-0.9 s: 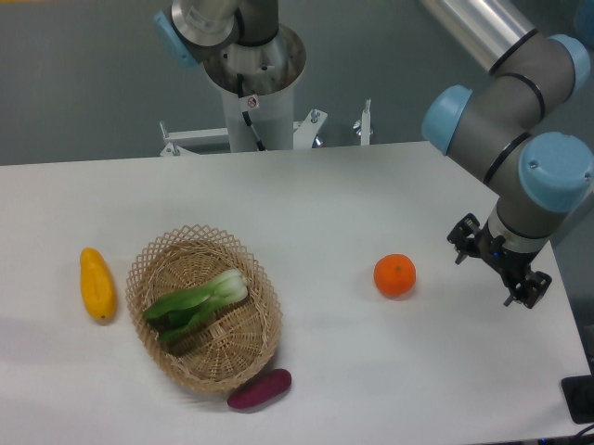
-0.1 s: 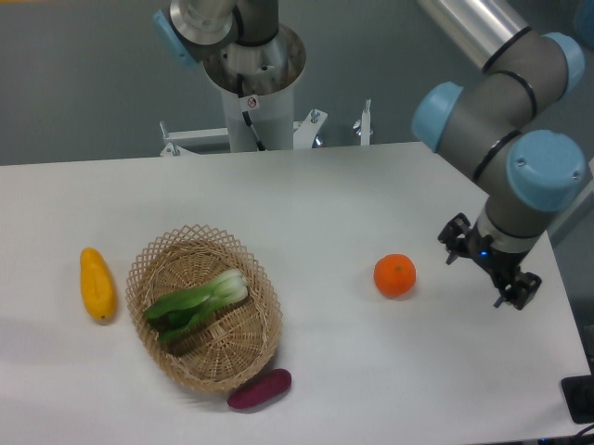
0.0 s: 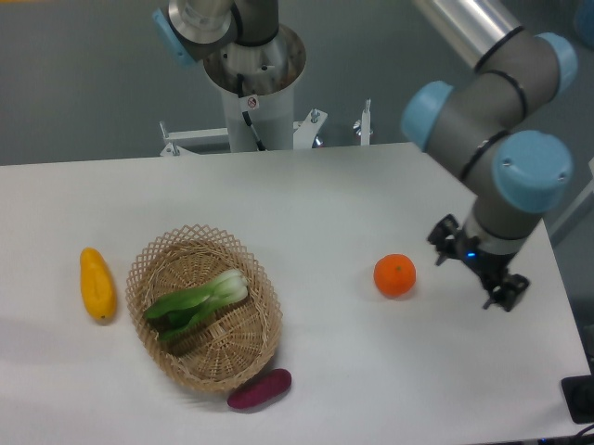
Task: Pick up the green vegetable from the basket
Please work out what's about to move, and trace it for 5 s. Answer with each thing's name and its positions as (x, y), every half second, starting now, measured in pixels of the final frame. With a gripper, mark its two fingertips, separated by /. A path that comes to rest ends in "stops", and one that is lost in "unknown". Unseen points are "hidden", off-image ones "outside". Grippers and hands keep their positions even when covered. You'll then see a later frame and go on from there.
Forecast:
green bok choy: (196, 304) (196, 304) (196, 304) (196, 304) (196, 304) (196, 304) (196, 305) (196, 307) (208, 311) (249, 321) (328, 317)
gripper: (492, 301)/(448, 262) (387, 317)/(348, 275) (300, 328)/(267, 285) (259, 315)/(230, 273) (231, 312)/(201, 275) (227, 314)/(197, 277) (224, 311)/(201, 283) (215, 302)/(208, 293) (222, 308)/(215, 300) (263, 313)/(255, 305) (341, 321)/(331, 314)

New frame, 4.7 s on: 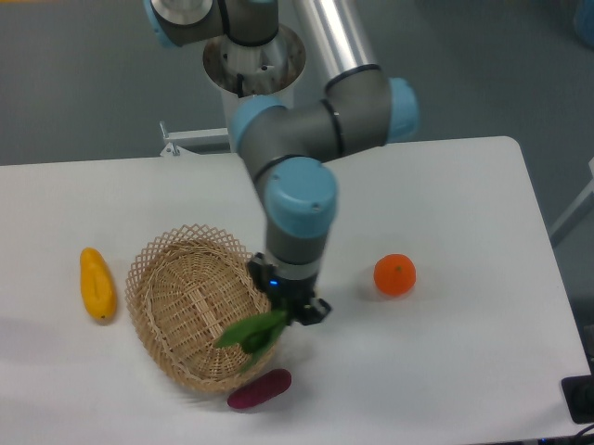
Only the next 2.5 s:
green bok choy: (266, 325) (358, 313) (450, 300) (480, 292) (486, 288) (484, 287)
gripper: (282, 315)/(273, 307) (371, 317)/(360, 310) (469, 292)/(457, 286) (501, 285)/(489, 278) (504, 280)/(493, 272) (502, 279)/(491, 271)

